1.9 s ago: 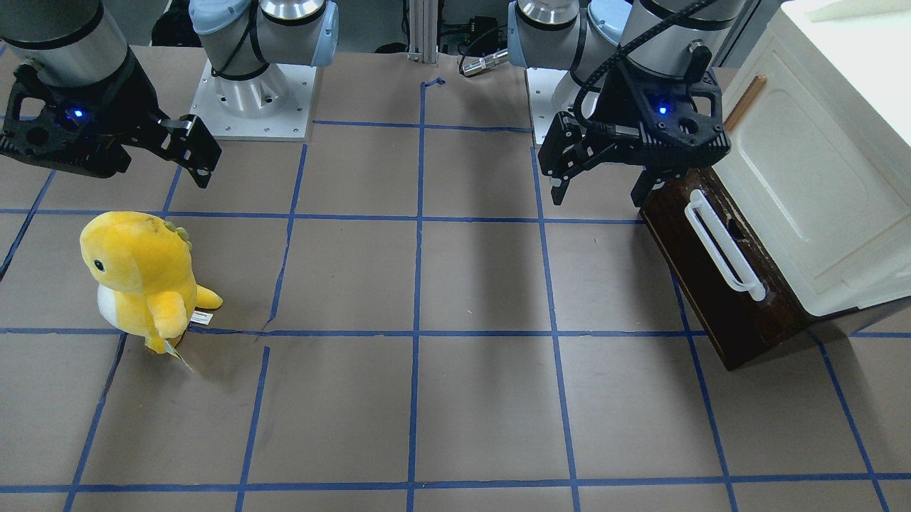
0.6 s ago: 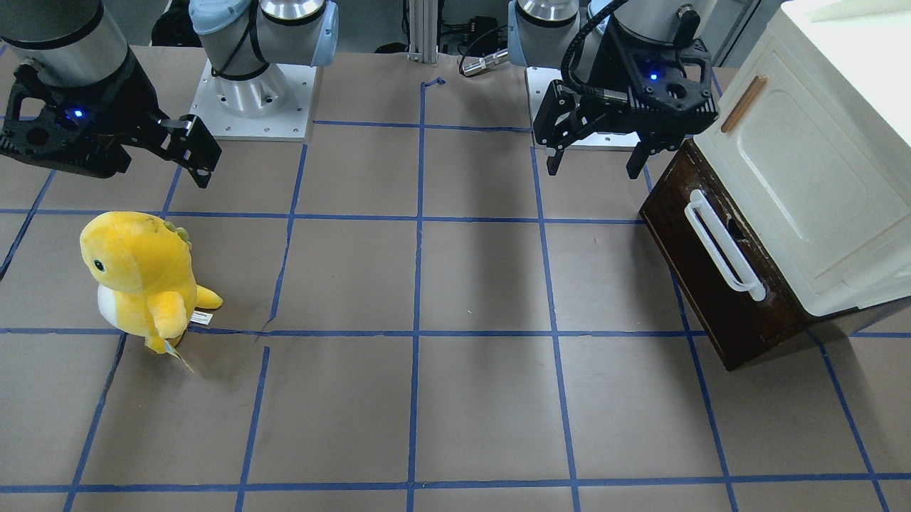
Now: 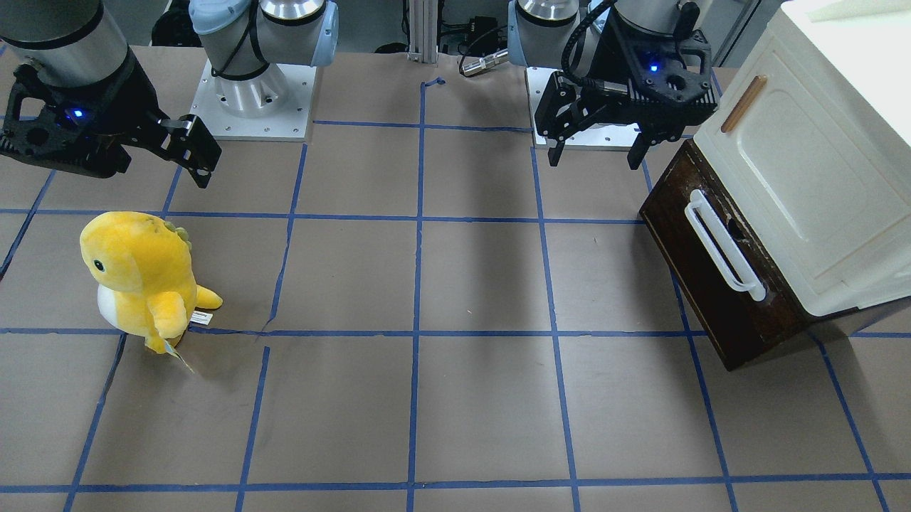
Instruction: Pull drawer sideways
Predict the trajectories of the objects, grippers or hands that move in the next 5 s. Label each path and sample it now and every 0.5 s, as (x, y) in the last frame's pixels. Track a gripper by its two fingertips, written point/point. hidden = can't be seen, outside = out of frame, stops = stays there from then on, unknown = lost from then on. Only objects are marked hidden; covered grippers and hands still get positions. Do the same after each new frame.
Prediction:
robot's left gripper: (628, 165)/(555, 163) (628, 157)/(556, 155) (622, 163)/(552, 162) (622, 183)/(556, 187) (623, 203)/(561, 210) (635, 211)/(583, 221) (657, 212)/(612, 224) (686, 229)/(646, 237) (714, 229)/(675, 234) (734, 225)/(694, 230) (733, 225)/(702, 228)

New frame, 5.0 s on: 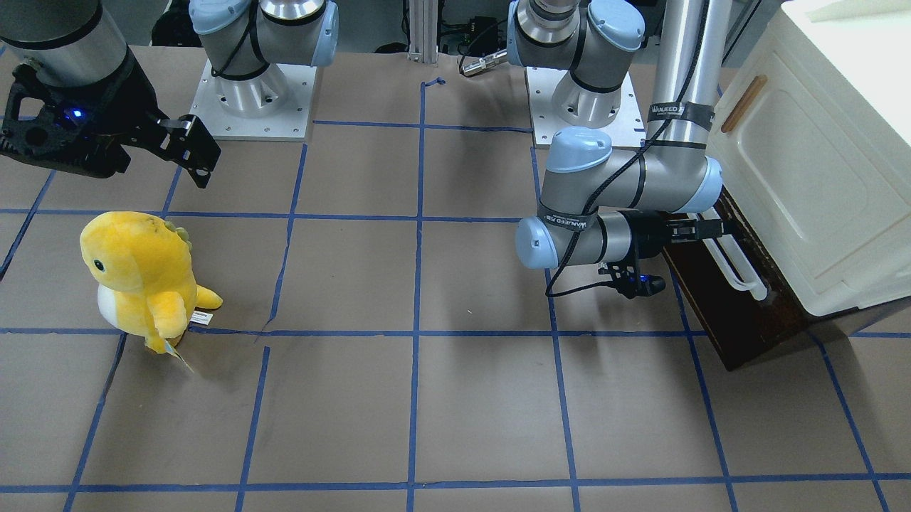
dark brown drawer with white handle: (779, 239) (779, 239) (779, 239) (778, 239) (772, 241) (766, 242) (757, 245) (747, 246) (740, 248) (732, 249) (724, 250)
robot's left gripper: (733, 225)/(702, 228) (729, 230)/(705, 233) (725, 235)/(704, 238) (725, 237)/(709, 241) (722, 236)/(711, 239) (707, 242)/(696, 245) (695, 243)/(684, 246) (693, 245)/(683, 248) (686, 248)/(675, 251) (674, 248)/(664, 251) (664, 248)/(655, 251)

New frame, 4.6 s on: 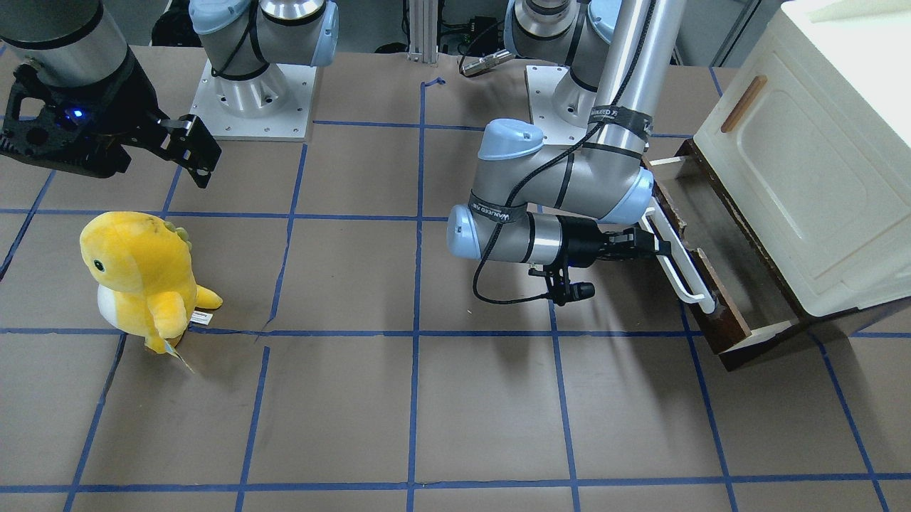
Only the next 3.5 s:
robot's left gripper: (672, 248)/(663, 251) (663, 248)/(653, 251) (658, 249)/(649, 251) (656, 248)/(647, 251) (655, 236)/(628, 248) (628, 216)/(575, 232) (602, 161)/(535, 171) (607, 142)/(538, 145)

